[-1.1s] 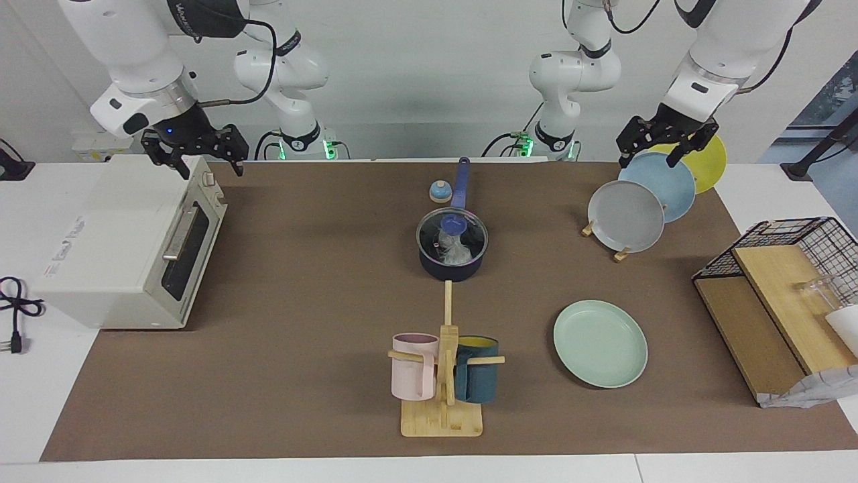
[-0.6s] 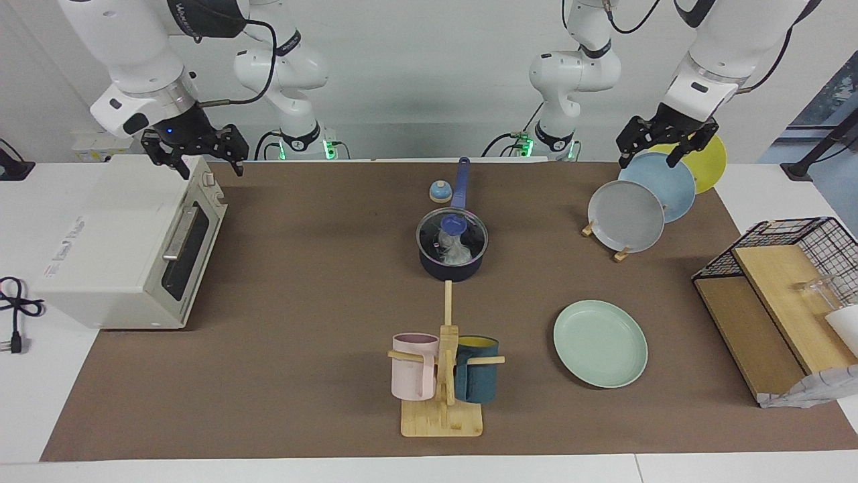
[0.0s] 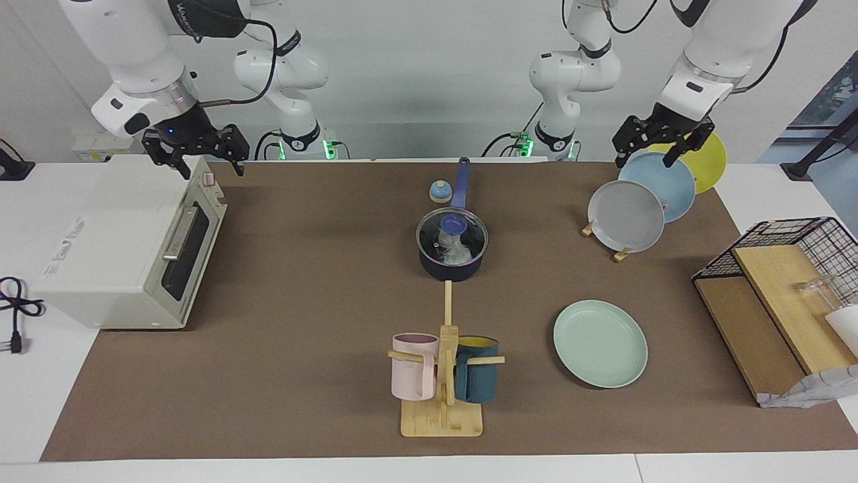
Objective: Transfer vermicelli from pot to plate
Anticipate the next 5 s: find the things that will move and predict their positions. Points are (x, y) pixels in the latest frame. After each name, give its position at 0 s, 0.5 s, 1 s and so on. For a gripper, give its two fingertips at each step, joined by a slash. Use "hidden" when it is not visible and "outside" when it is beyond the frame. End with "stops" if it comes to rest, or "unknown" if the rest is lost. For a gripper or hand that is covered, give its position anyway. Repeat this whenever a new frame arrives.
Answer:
glass lid with blue knob: (452, 236) (452, 236) (452, 236) (452, 236) (452, 236) (452, 236) (440, 241) (374, 266) (293, 289) (277, 287) (280, 286)
robot's left gripper: (623, 168)/(667, 166) (616, 194)/(659, 191) (615, 191)/(659, 189) (618, 182)/(662, 180) (617, 182)/(661, 180) (619, 182)/(663, 180) (619, 184)/(663, 181) (564, 197)/(606, 195) (470, 223)/(508, 220) (448, 236)/(483, 233) (434, 237)/(468, 234)
robot's right gripper: (214, 178)/(263, 171) (314, 178)/(360, 175) (426, 215)/(468, 214) (437, 232)/(473, 230) (438, 229)/(473, 227) (441, 231)/(467, 230) (430, 234)/(458, 232) (343, 266)/(373, 263) (277, 283)/(305, 279) (263, 282)/(289, 278) (257, 277)/(295, 271)

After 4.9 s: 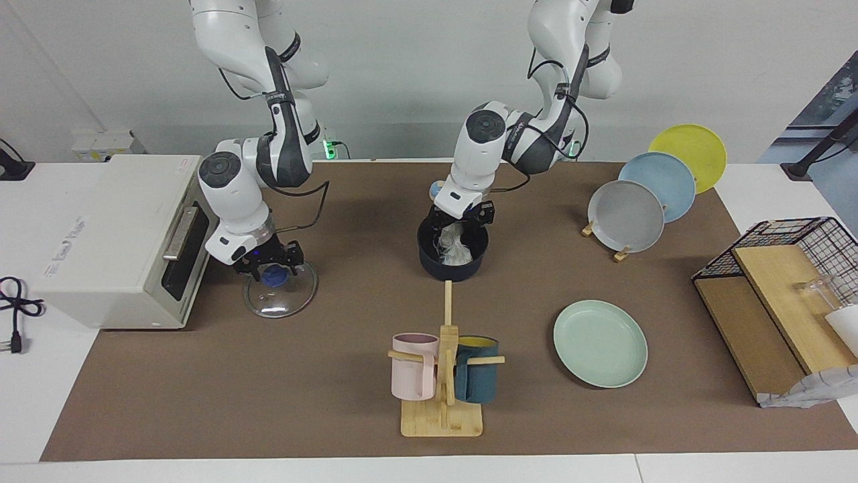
white vermicelli bundle: (454, 247) (454, 247) (453, 249) (477, 238) (551, 259) (594, 299) (598, 329) (597, 336) stops
robot's left gripper: (439, 236)/(473, 233) (432, 240)/(463, 237) (443, 242)/(452, 241) (467, 222)/(472, 221) (554, 224)/(560, 224) (597, 290)/(602, 290) (598, 314)/(603, 314) (600, 316)/(611, 317) (615, 270)/(656, 272) (628, 190)/(672, 190) (624, 183)/(668, 181)
robot's right gripper: (260, 279)/(294, 274) (240, 257)/(282, 251) (218, 210)/(265, 205) (211, 192)/(259, 187) (210, 194)/(258, 190) (198, 189)/(247, 185) stops

